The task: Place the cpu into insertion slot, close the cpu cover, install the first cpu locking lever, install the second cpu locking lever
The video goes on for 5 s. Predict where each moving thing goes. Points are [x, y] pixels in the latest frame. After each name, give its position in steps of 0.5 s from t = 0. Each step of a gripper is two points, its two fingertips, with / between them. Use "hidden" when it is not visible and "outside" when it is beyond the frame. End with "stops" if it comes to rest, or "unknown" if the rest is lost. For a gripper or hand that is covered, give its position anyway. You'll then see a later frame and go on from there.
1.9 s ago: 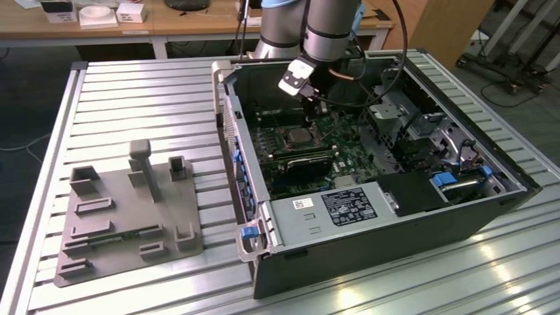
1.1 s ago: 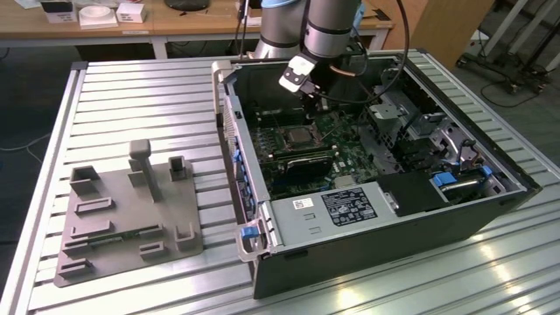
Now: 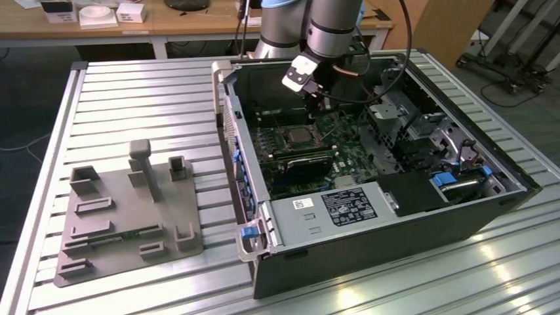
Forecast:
gripper: [310, 125]/[310, 125] [310, 124]/[310, 124] [311, 122]/[311, 121] [311, 120]/[311, 120] [312, 117]/[312, 117] [312, 116]/[312, 116] [315, 115]/[315, 115] [318, 115]/[318, 115] [320, 115]/[320, 115] stops

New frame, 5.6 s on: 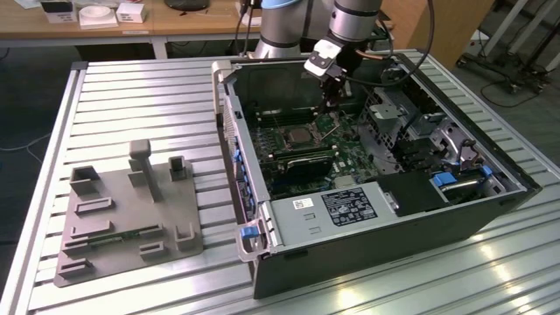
gripper: [326, 114]/[326, 114] [328, 114]/[328, 114] [330, 113]/[330, 113] [332, 113]/[332, 113] [333, 113]/[333, 113] [335, 113]/[335, 113] [337, 112]/[337, 112] [339, 112]/[339, 112] [341, 113]/[341, 112] stops

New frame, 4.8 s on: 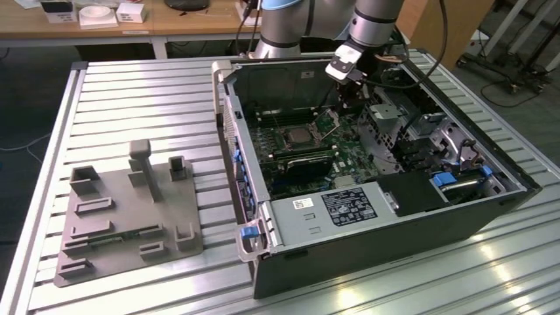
metal cpu socket cover: [326, 124] [326, 124] [326, 124] [326, 124] [326, 123] [325, 123] [324, 123] [323, 123] [321, 123] [319, 123] [315, 124]
gripper: [342, 115]/[342, 115] [342, 118]/[342, 118] [341, 119]/[341, 119] [340, 120]/[340, 120] [338, 121]/[338, 121] [336, 121]/[336, 121] [335, 121]/[335, 121] [332, 121]/[332, 121] [330, 122]/[330, 122] [328, 122]/[328, 122] [325, 122]/[325, 122]

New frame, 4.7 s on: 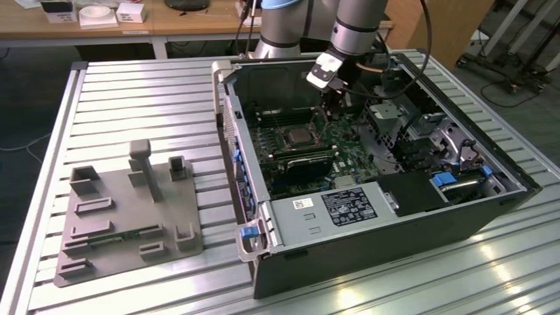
metal cpu socket cover: [318, 123] [313, 125] [307, 127] [302, 134] stops
gripper: [327, 122]/[327, 122] [323, 123]/[323, 123] [318, 124]/[318, 124] [316, 124]/[316, 124] [313, 126]/[313, 126] [307, 127]/[307, 127] [300, 129]/[300, 129] [294, 130]/[294, 130] [292, 133]/[292, 133] [290, 135]/[290, 135] [289, 137]/[289, 137]

